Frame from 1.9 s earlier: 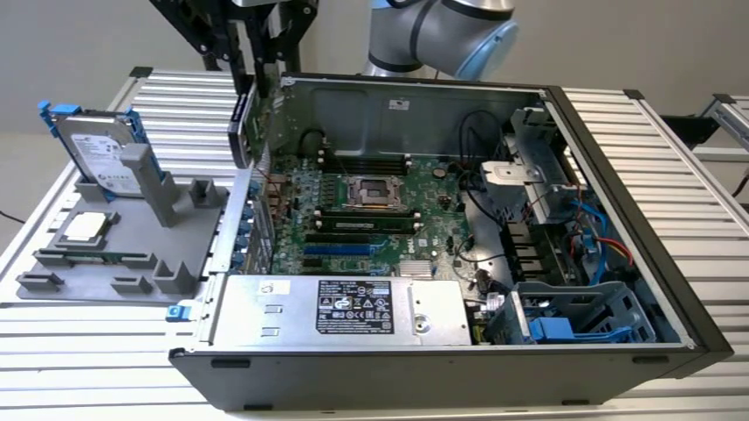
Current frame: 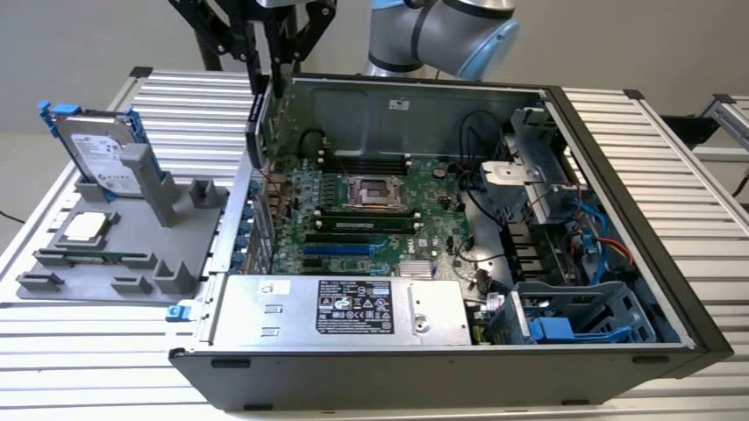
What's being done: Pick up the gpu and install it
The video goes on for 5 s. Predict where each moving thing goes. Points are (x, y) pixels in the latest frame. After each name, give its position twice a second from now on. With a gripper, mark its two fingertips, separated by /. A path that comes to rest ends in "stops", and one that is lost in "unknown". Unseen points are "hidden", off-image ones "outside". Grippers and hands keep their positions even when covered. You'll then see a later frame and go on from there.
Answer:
graphics card: (266, 106) (270, 107) (274, 107) (278, 107) (282, 108) (288, 108) (294, 108) (300, 109) (305, 109) (311, 109) (316, 109)
gripper: (269, 92)/(269, 92) (273, 92)/(273, 92) (277, 92)/(277, 92) (282, 92)/(282, 92) (288, 92)/(288, 92) (293, 92)/(293, 92) (298, 92)/(298, 92) (304, 92)/(304, 92) (309, 93)/(309, 93) (315, 93)/(315, 93) (320, 93)/(320, 93)

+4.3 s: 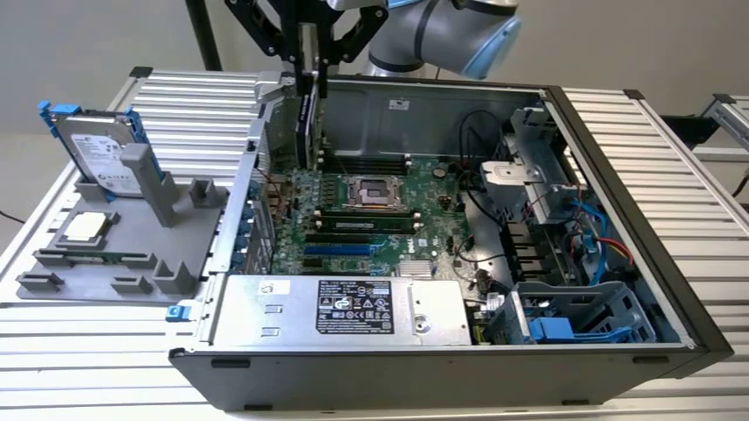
graphics card: (309, 109) (314, 109) (319, 109) (325, 110) (330, 110) (334, 110) (338, 110) (342, 110) (345, 110) stops
gripper: (313, 93)/(313, 93) (318, 93)/(318, 93) (324, 93)/(324, 93) (329, 93)/(329, 93) (333, 93)/(333, 93) (338, 93)/(338, 93) (342, 93)/(342, 93) (344, 94)/(344, 94) (347, 94)/(347, 94) stops

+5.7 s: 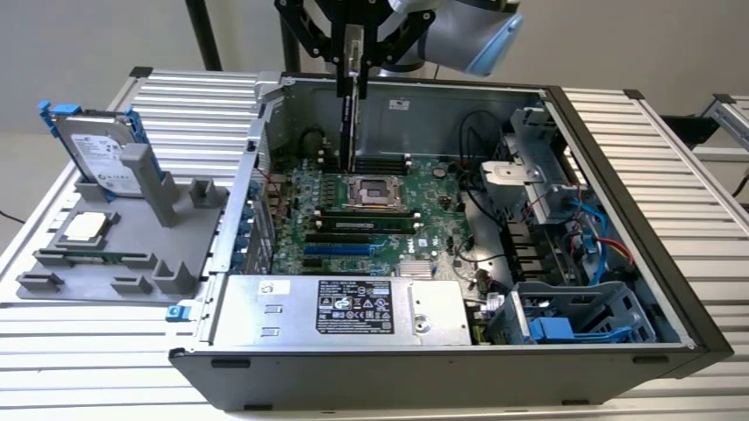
graphics card: (350, 110) (350, 110) (352, 110) (357, 110) (361, 110) (366, 109) (371, 109) stops
gripper: (351, 93)/(351, 93) (351, 93)/(351, 93) (353, 93)/(353, 93) (356, 93)/(356, 93) (362, 93)/(362, 93) (368, 93)/(368, 93) (373, 93)/(373, 93) stops

